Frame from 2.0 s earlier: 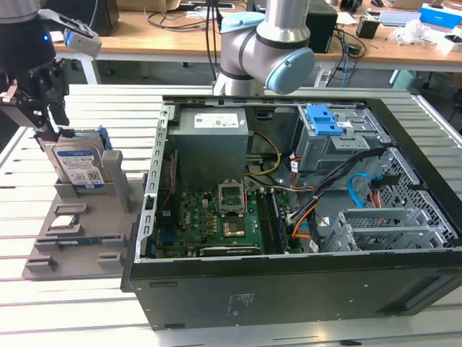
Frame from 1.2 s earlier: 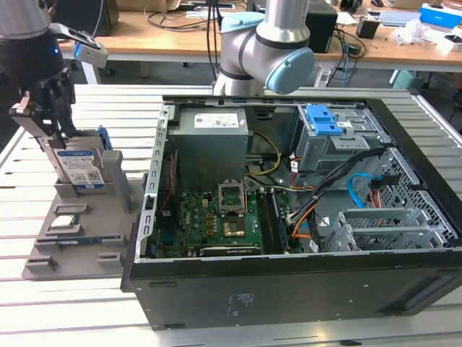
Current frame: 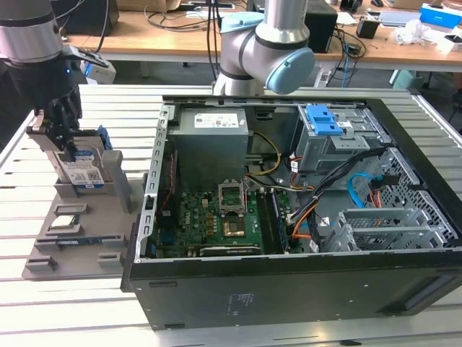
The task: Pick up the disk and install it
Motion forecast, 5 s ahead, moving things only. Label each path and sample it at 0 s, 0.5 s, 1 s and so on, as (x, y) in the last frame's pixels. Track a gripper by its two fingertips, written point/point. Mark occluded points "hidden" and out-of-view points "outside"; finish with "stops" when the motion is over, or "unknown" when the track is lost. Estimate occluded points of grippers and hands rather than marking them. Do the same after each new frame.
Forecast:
hard disk in blue caddy: (79, 162) (79, 162) (79, 162) (79, 162) (79, 162) (79, 162) (79, 162) (79, 162) (79, 161) (78, 158) (76, 153)
black robot gripper: (68, 161)/(78, 145) (71, 162)/(80, 145) (72, 162)/(81, 145) (72, 162)/(81, 145) (72, 162)/(80, 146) (72, 161)/(80, 147) (72, 161)/(79, 149) (73, 160)/(78, 150) (73, 159)/(77, 151) (71, 156)/(75, 147) (69, 150)/(73, 141)

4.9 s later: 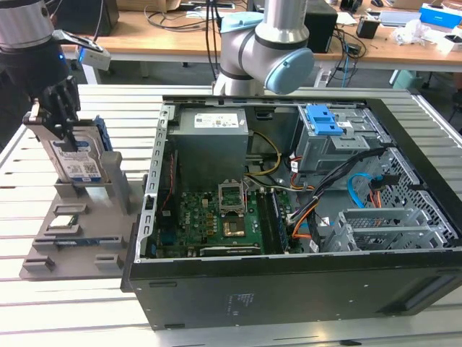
hard disk in blue caddy: (77, 154) (74, 147) (72, 141) (71, 137) (69, 132) (67, 127) (65, 123) (64, 119) (63, 116) (61, 112) (60, 108)
black robot gripper: (69, 151)/(74, 142) (67, 144)/(71, 135) (64, 138)/(68, 129) (62, 133)/(66, 124) (60, 128)/(64, 119) (57, 123)/(62, 114) (55, 118)/(60, 110) (54, 114)/(59, 106) (52, 110)/(57, 102) (50, 106)/(56, 98) (49, 103)/(54, 95)

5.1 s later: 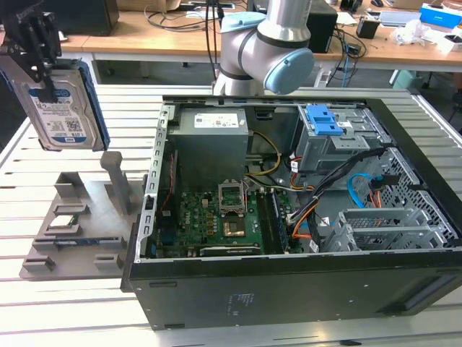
hard disk in blue caddy: (60, 108) (58, 104) (56, 100) (55, 96) (53, 90) (51, 84) (50, 79) (48, 74) (46, 69) (44, 64) (43, 59)
black robot gripper: (48, 102)/(54, 94) (47, 98)/(52, 90) (45, 94)/(51, 86) (43, 89)/(49, 81) (40, 83)/(46, 75) (37, 76)/(43, 69) (35, 71)/(41, 63) (32, 65)/(38, 58) (30, 60)/(36, 53) (27, 55)/(34, 48) (25, 49)/(32, 43)

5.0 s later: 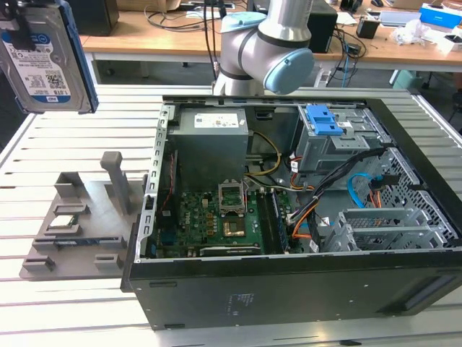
hard disk in blue caddy: (43, 59) (39, 50) (35, 38) (32, 31) (31, 26) (44, 26) (57, 26) (70, 26) (85, 27) (100, 27) (114, 27)
black robot gripper: (25, 49)/(32, 43) (20, 40)/(27, 33) (15, 27)/(22, 21) (11, 18)/(18, 13) (9, 13)/(16, 7) (23, 13)/(30, 7) (38, 14)/(44, 8) (53, 14)/(59, 8) (70, 15)/(75, 9) (87, 15)/(92, 10) (103, 16)/(107, 10)

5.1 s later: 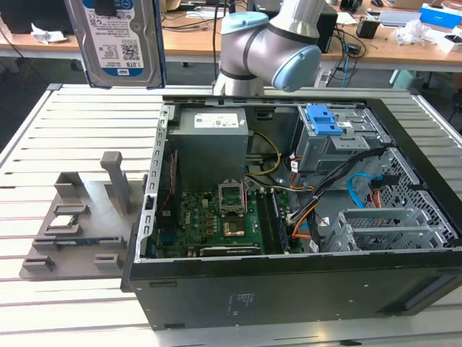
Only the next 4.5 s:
hard disk in blue caddy: (117, 27) (130, 27) (143, 27) (159, 27) (173, 27) (187, 28) (207, 28) (224, 28) (240, 29) (256, 29)
black robot gripper: (106, 16)/(110, 10) (121, 16)/(124, 10) (135, 17)/(138, 11) (152, 17)/(155, 11) (167, 17)/(169, 12) (182, 18)/(184, 12) (203, 18)/(204, 13) (222, 19)/(222, 13) (239, 20)/(239, 14) (256, 20)/(255, 14)

